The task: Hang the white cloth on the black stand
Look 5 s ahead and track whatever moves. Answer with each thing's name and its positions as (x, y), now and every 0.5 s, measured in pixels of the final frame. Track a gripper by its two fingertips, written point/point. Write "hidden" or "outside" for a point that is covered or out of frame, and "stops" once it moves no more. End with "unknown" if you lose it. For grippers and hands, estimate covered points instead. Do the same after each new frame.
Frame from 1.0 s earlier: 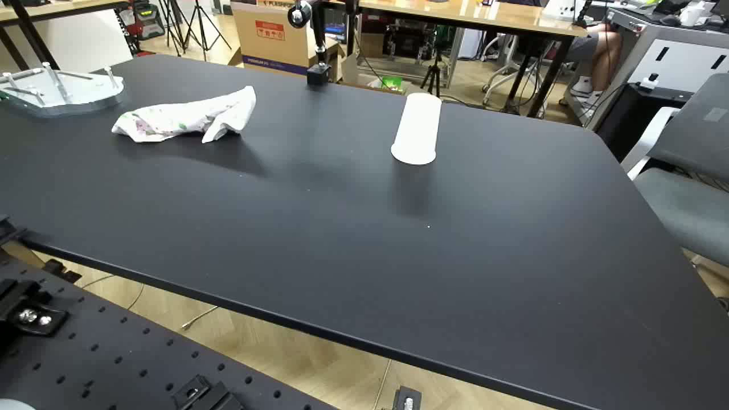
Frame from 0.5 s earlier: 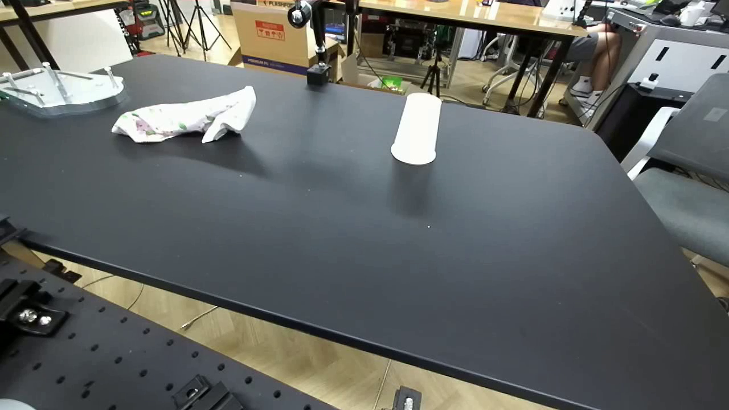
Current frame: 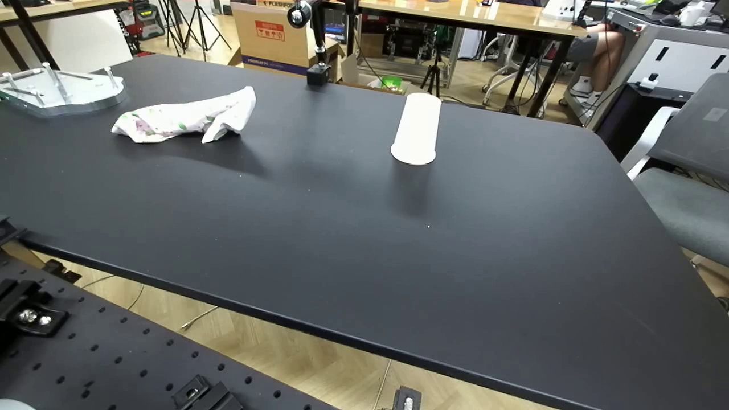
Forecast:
white floral cloth: (189, 117) (189, 117) (189, 117) (189, 117) (189, 117) (191, 117) (200, 117) (210, 97) (215, 57) (237, 15) (271, 18)
black robot gripper: outside (210, 44)/(289, 50) (167, 73)/(226, 82) (179, 92)/(230, 100) (190, 112)/(234, 118) (206, 120)/(232, 123) (220, 110)/(231, 113) (224, 102)/(231, 105) outside outside outside

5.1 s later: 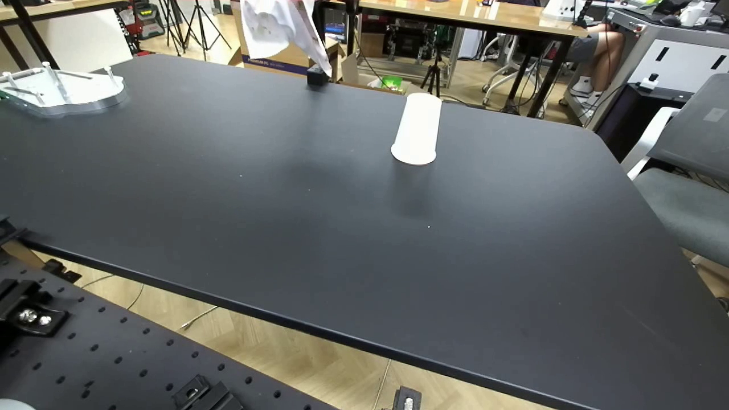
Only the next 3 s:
white floral cloth: (280, 19) (286, 22) (292, 25) stops

